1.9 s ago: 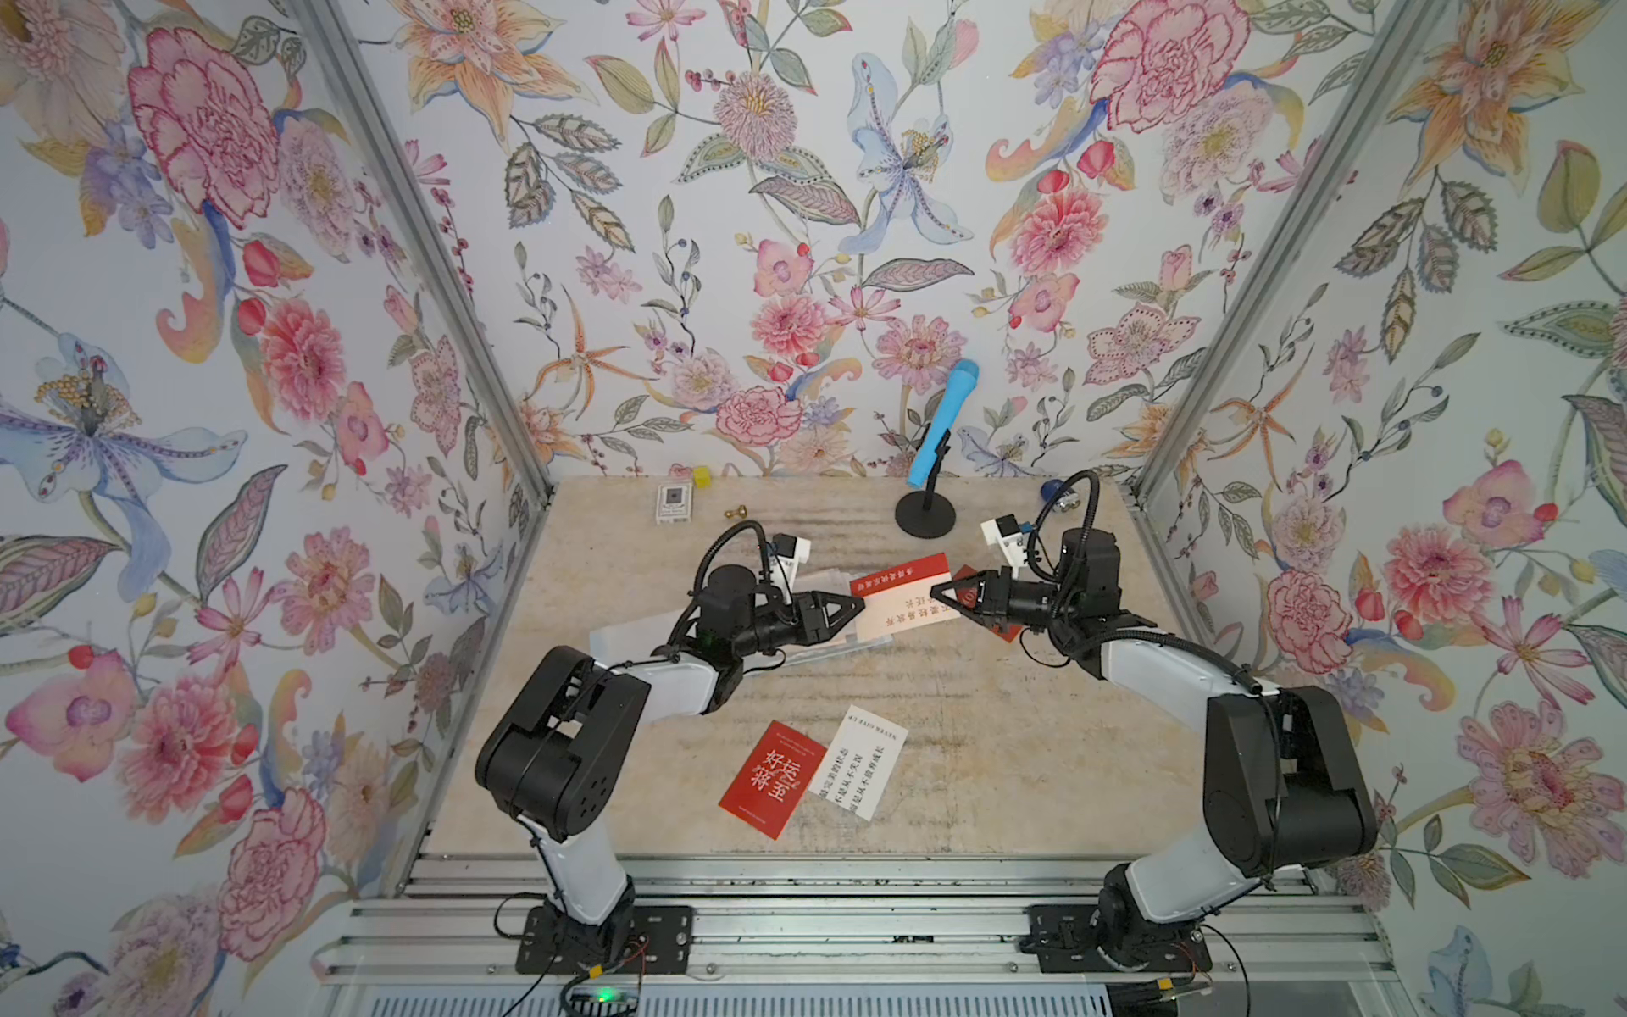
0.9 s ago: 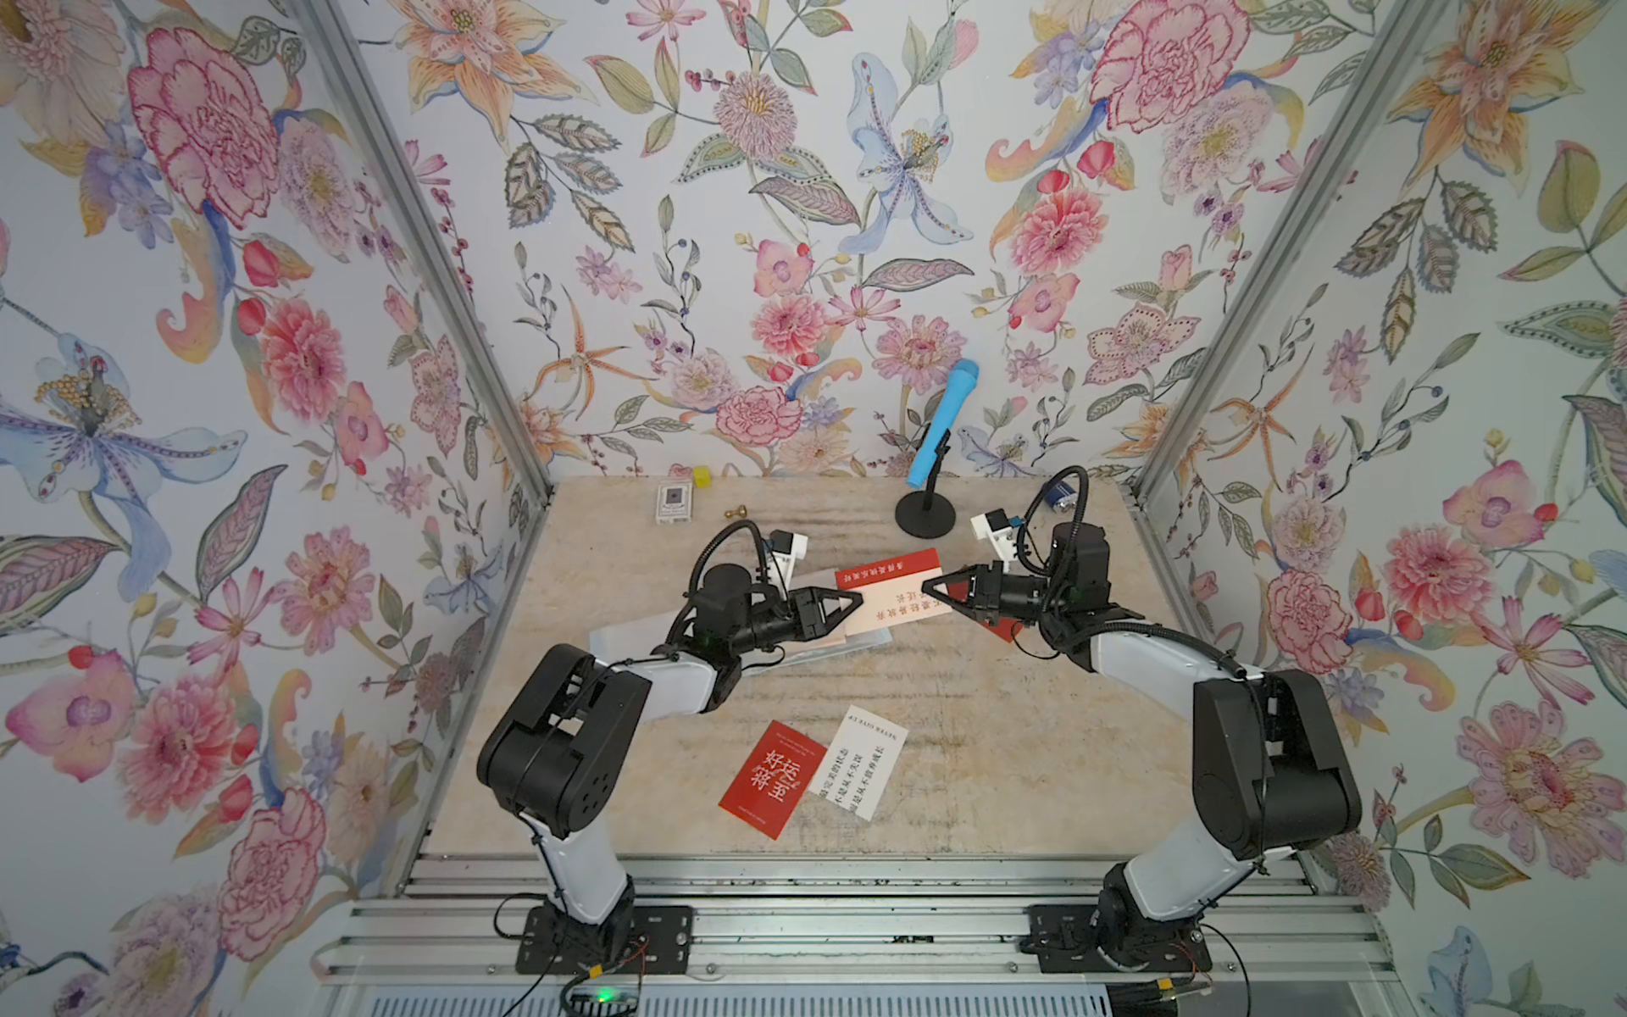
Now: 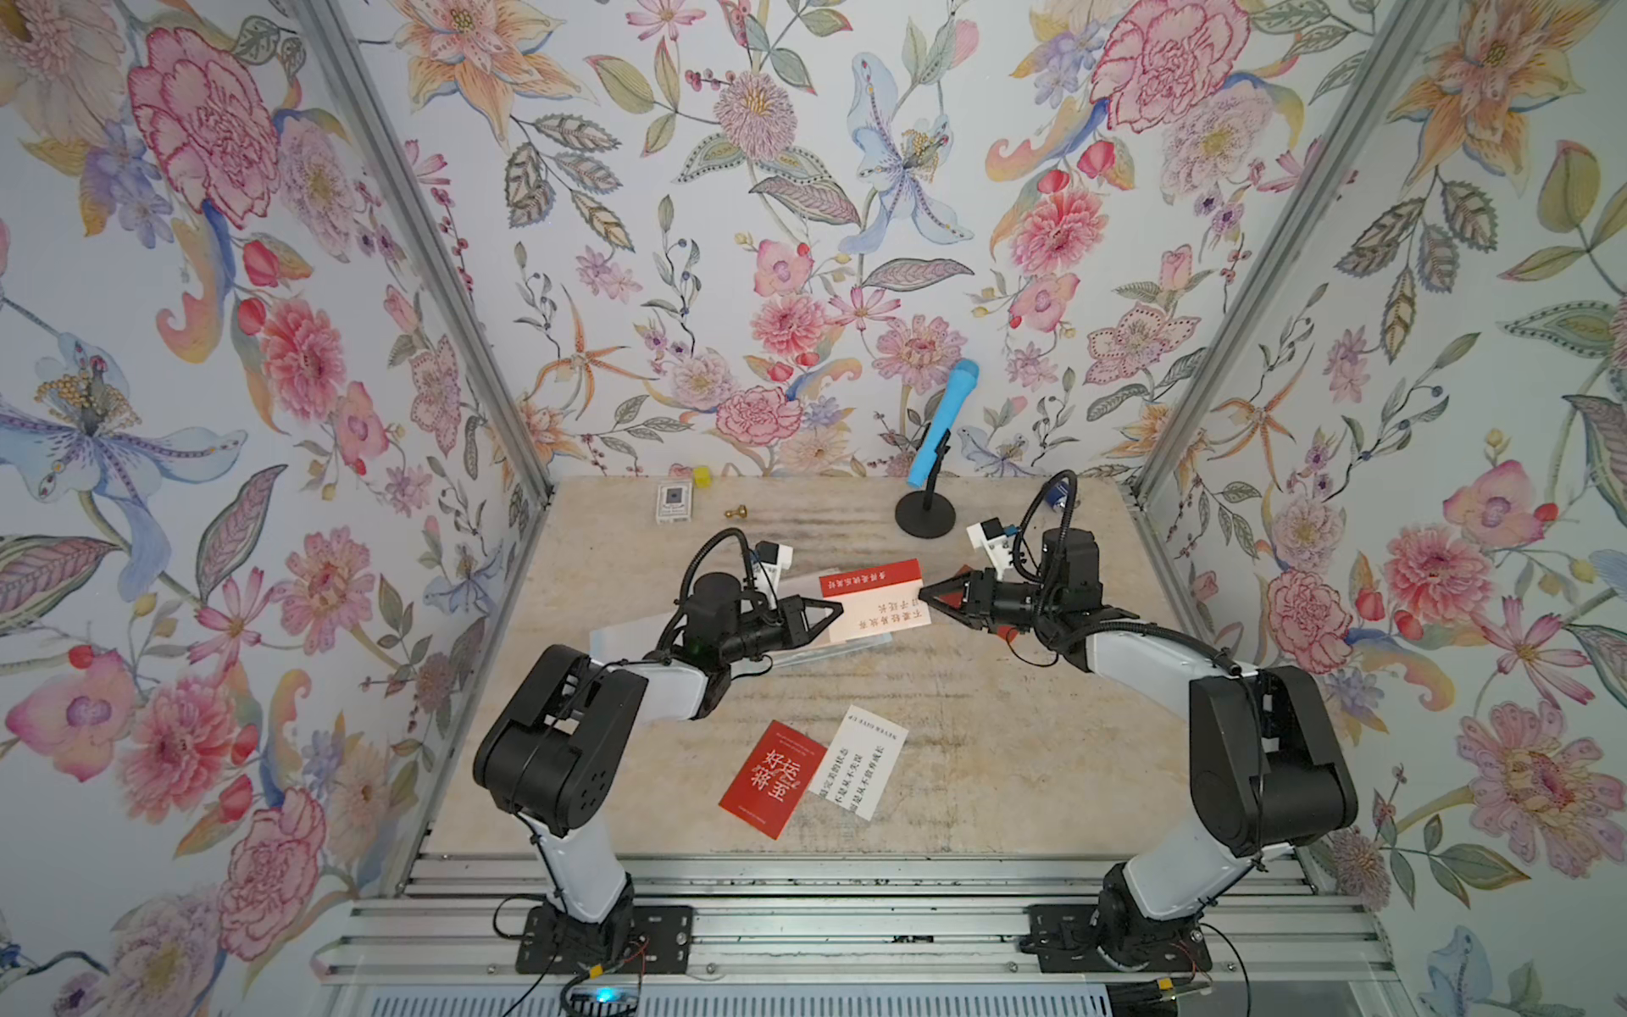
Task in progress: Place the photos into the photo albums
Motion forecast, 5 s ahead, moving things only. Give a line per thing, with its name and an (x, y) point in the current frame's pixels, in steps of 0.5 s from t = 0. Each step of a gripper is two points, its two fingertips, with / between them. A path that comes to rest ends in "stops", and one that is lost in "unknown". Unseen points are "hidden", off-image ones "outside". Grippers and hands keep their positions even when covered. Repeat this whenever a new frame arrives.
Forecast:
cream photo card with red stripe: (872, 603) (841, 608) (793, 605) (750, 603) (717, 609) (684, 615) (682, 623) (686, 629) stops
robot's left gripper: (840, 607)/(840, 607) (816, 612)/(816, 612) (764, 606)/(765, 606) (725, 608)/(725, 608) (683, 616)/(683, 616) (665, 623)/(666, 623) (662, 634)/(662, 633) (664, 634)/(664, 634) (666, 640)/(666, 640) (670, 645)/(670, 644) (679, 645)/(679, 645)
robot's right gripper: (920, 594)/(923, 597) (913, 599)/(919, 605) (911, 604)/(918, 610) (911, 613)/(919, 621) (906, 622)/(914, 630) (901, 625)/(909, 634) stops

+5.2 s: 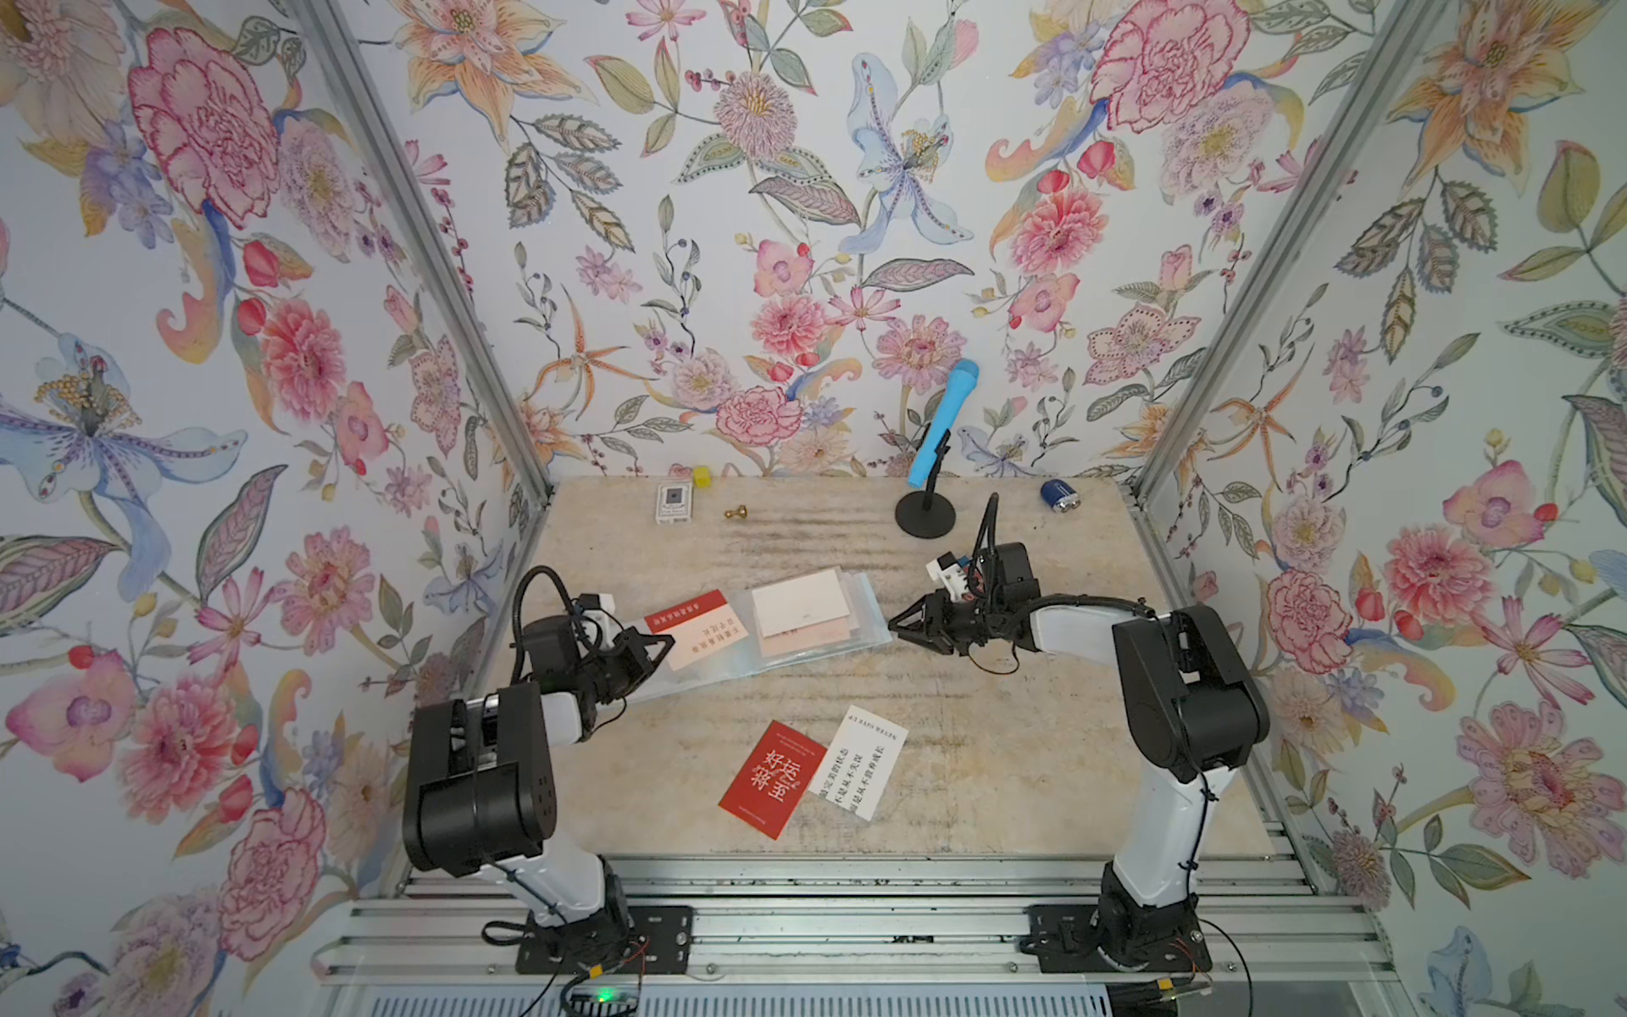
cream photo card with red stripe: (697, 631) (691, 633) (702, 638) (706, 641) (713, 641) (721, 636) (739, 631) (758, 627) (778, 623) (788, 620) (796, 620)
robot's left gripper: (673, 640)/(673, 640) (668, 641)/(668, 641) (676, 651)/(676, 651) (679, 660)/(679, 660) (688, 661)/(688, 660) (698, 648)/(698, 648) (718, 634)/(718, 634) (737, 631)/(741, 628) (739, 624)/(751, 617) (748, 623)/(764, 618) (759, 623)/(777, 616)

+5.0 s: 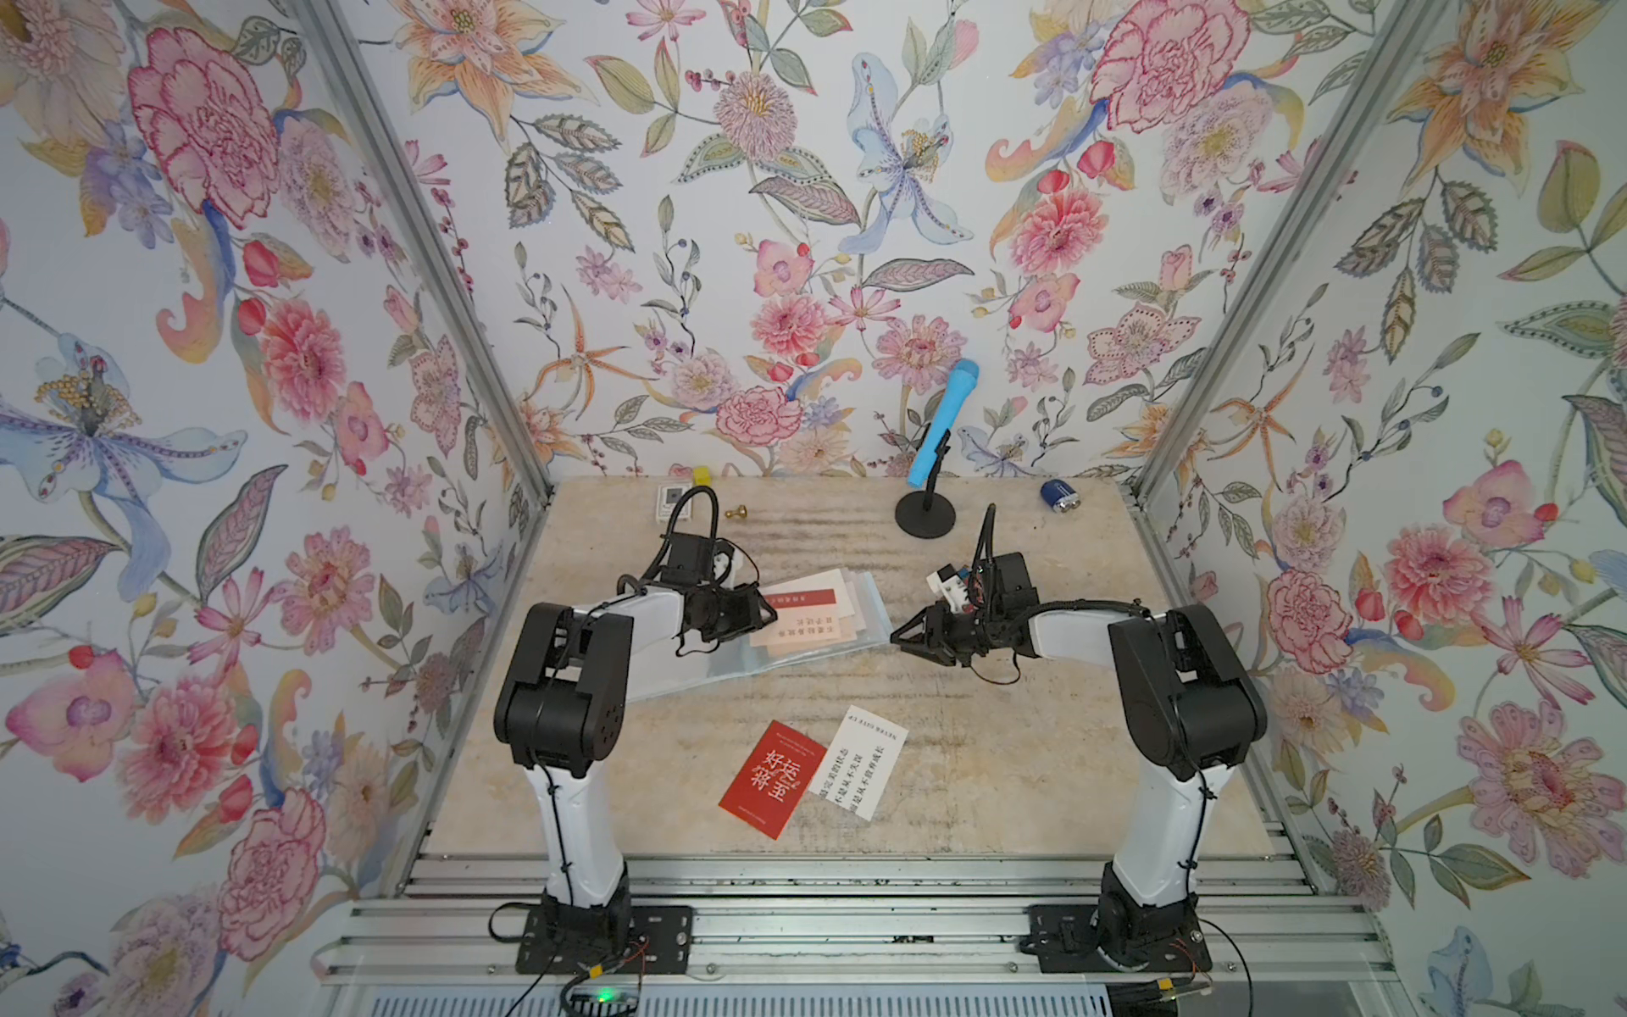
red photo card with small text: (986, 603) (986, 603) (986, 603) (986, 603) (986, 603) (986, 603) (986, 603) (980, 625) (976, 645) stops
robot's left gripper: (759, 623)/(777, 616) (765, 625)/(784, 618) (773, 633)/(794, 626) (763, 623)/(787, 619) (762, 609)/(786, 605) (768, 616)/(789, 612) (779, 614)/(799, 612) (800, 614)/(821, 613) (842, 608)/(862, 609) (886, 619)/(907, 621) (911, 634)/(932, 638)
robot's right gripper: (891, 638)/(901, 647) (891, 638)/(900, 646) (891, 637)/(901, 645) (898, 634)/(907, 642) (952, 604)/(962, 613) (984, 560)/(995, 568) (984, 565)/(997, 573) (955, 584)/(969, 591) (955, 608)/(969, 615) (987, 613)/(1000, 623) (1006, 630)/(1018, 641)

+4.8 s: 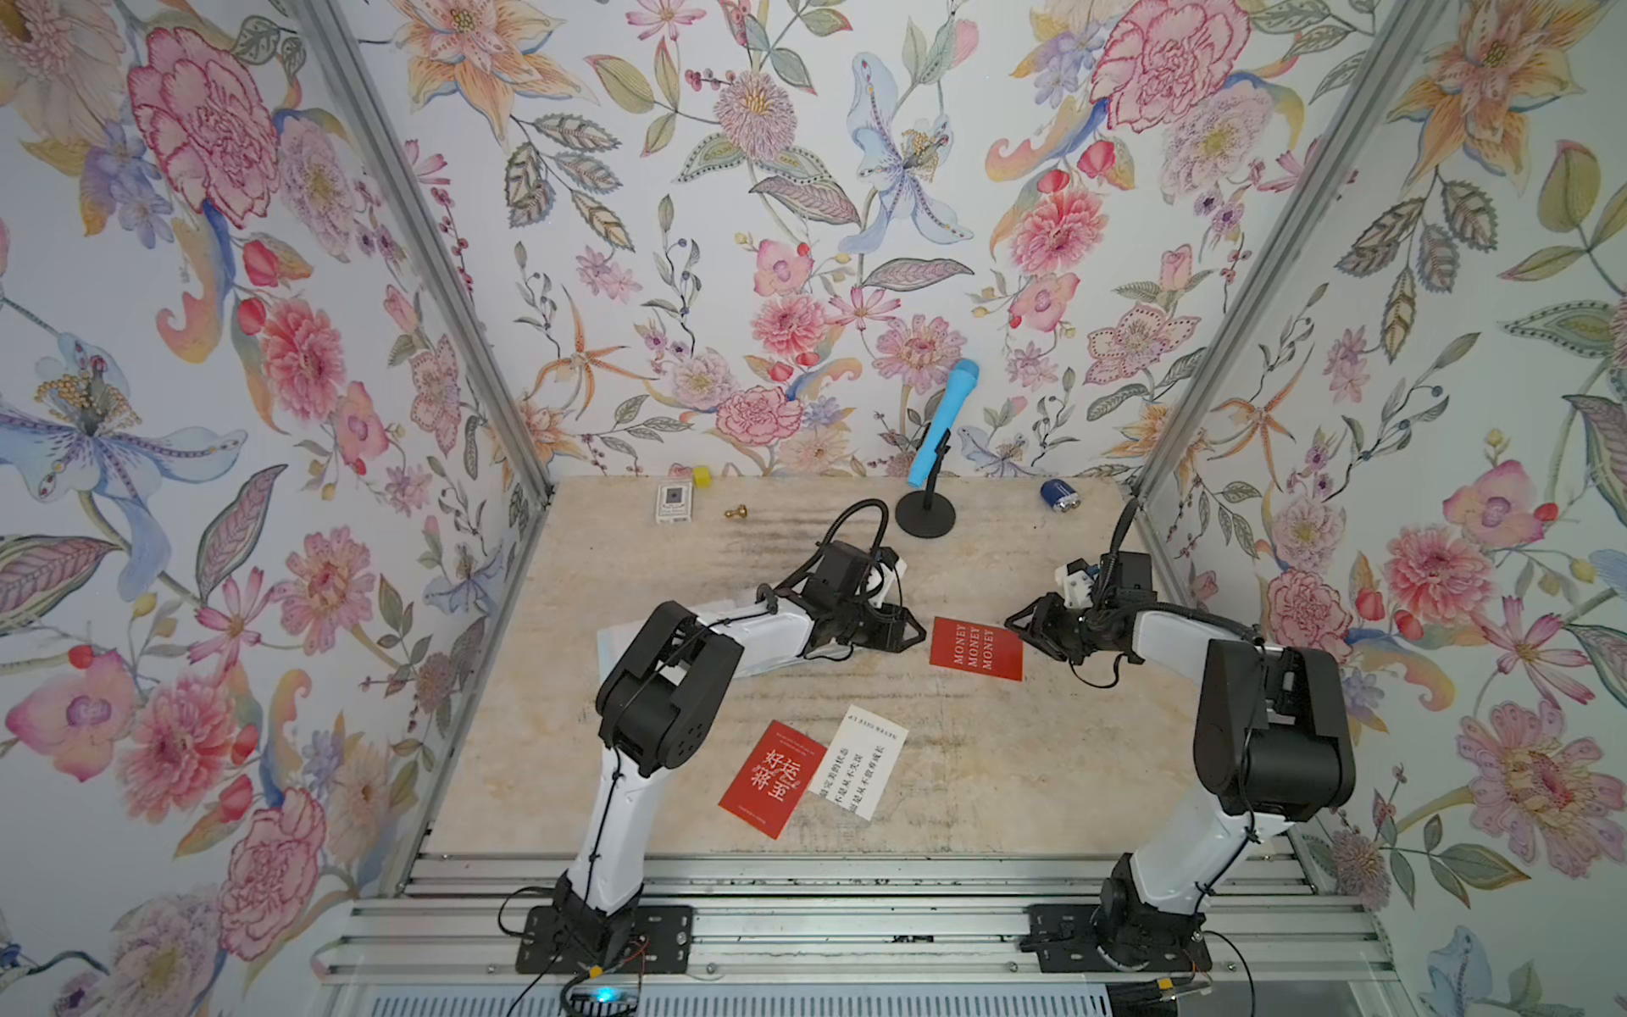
robot's right gripper: (1006, 623)/(1019, 634) (1014, 640)/(1026, 652) (1018, 653)/(1031, 665) (1016, 656)/(1028, 667) (1007, 651)/(1018, 664) (1013, 655)/(1025, 667) (1005, 649)/(1019, 660) (1001, 636)/(1012, 648) (1003, 625)/(1012, 637) (1004, 612)/(1014, 624) (995, 614)/(1004, 626)

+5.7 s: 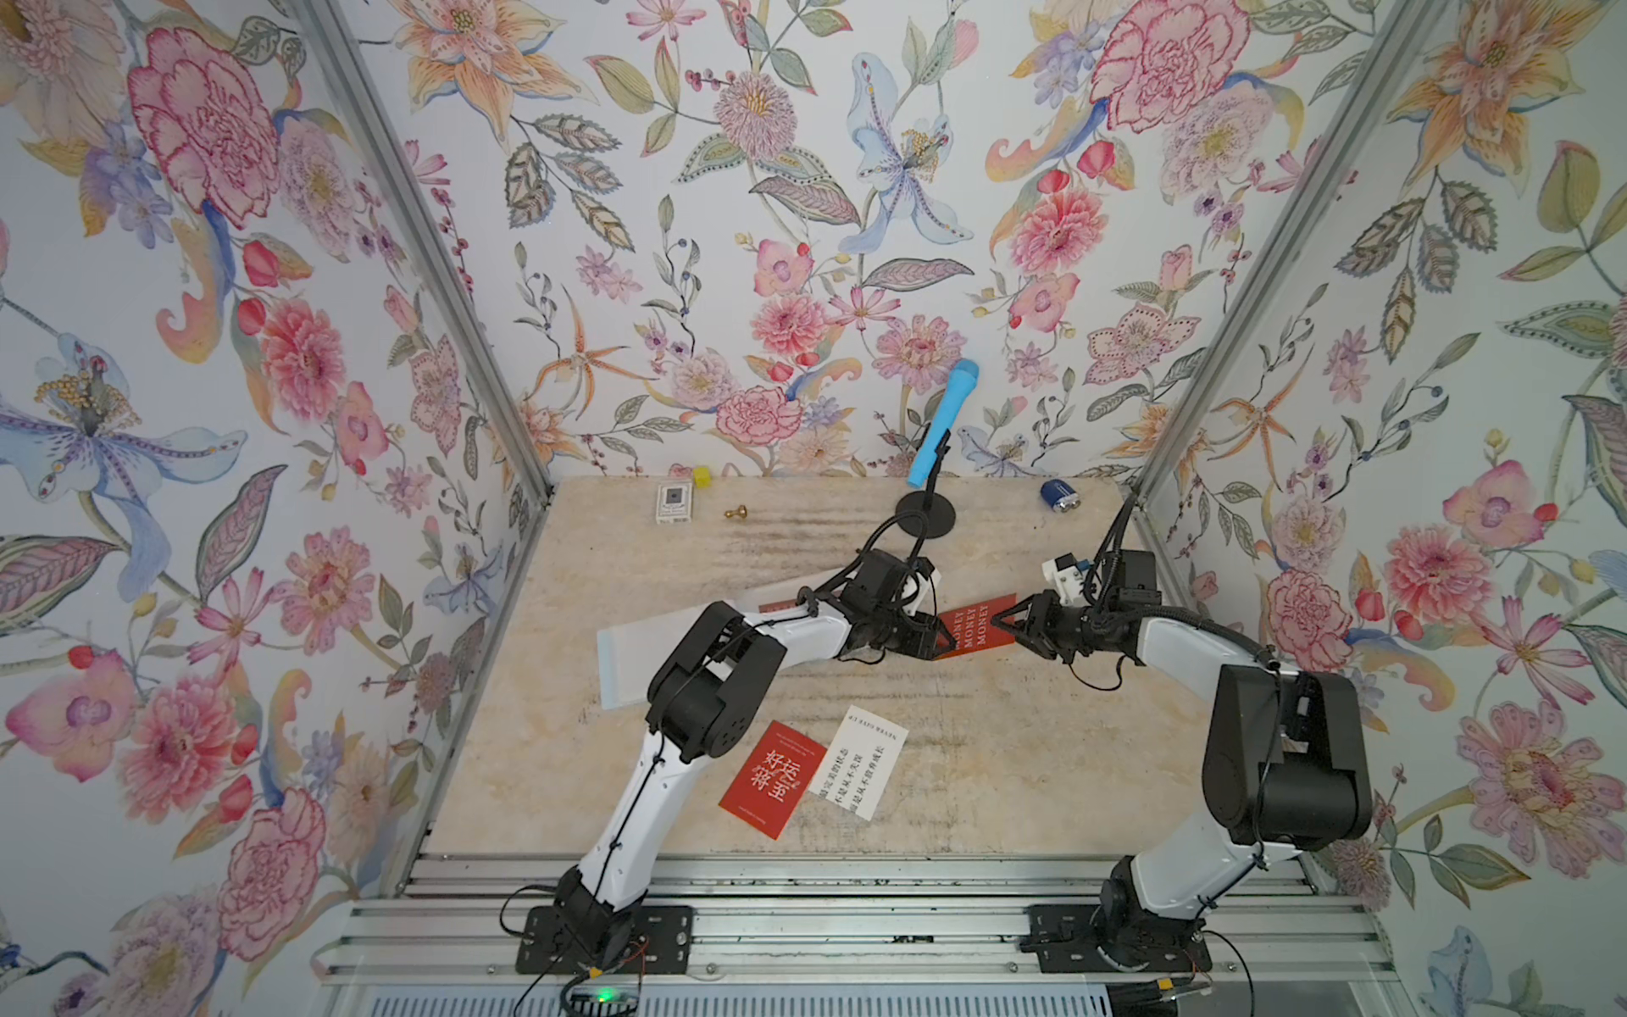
red photo card with small text: (976, 625) (979, 627) (965, 617) (926, 590) (852, 599) (795, 608) (780, 611) stops
robot's left gripper: (934, 641)/(955, 646) (933, 645)/(953, 649) (922, 638)/(943, 642) (842, 597)/(865, 598) (736, 611)/(760, 605) (647, 626)/(671, 613) (627, 657)/(648, 640) (604, 669)/(626, 650) stops
robot's right gripper: (993, 620)/(1001, 629) (1002, 632)/(1003, 632) (1012, 617)/(1013, 617) (973, 590)/(973, 590) (870, 597)/(870, 597) (806, 601)/(806, 601) stops

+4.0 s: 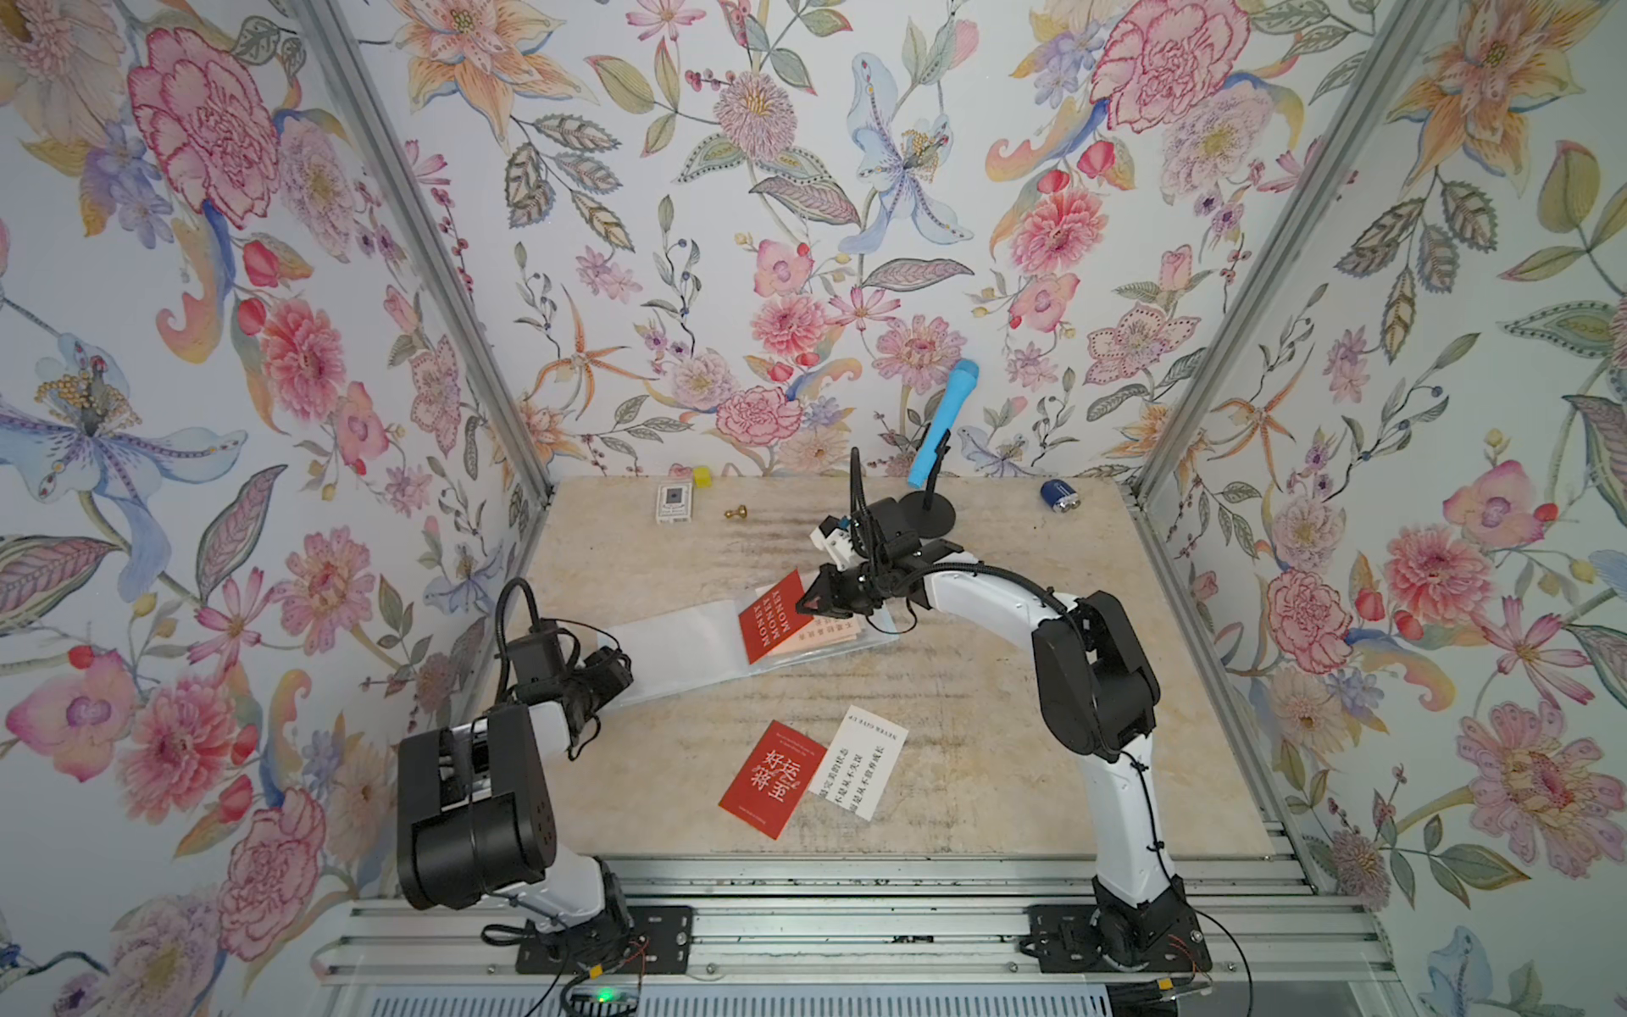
red photo card with small text: (780, 613) (780, 614) (780, 615) (779, 609) (775, 610) (767, 616) (760, 618) (752, 620) (740, 633) stops
robot's left gripper: (603, 679)/(627, 660) (608, 674)/(632, 655) (610, 672)/(634, 654) (611, 672)/(634, 654) (611, 672)/(635, 654) (611, 672)/(635, 654) (614, 672)/(638, 654) (621, 674)/(645, 656) (640, 669)/(664, 653) (643, 667)/(668, 651) (605, 671)/(636, 654)
robot's right gripper: (797, 608)/(797, 608) (798, 612)/(799, 612) (798, 609)/(799, 609) (795, 592)/(795, 592) (795, 605)/(795, 605) (795, 609)/(795, 610) (785, 613)/(785, 613) (780, 618)/(780, 618) (768, 627)/(768, 628) stops

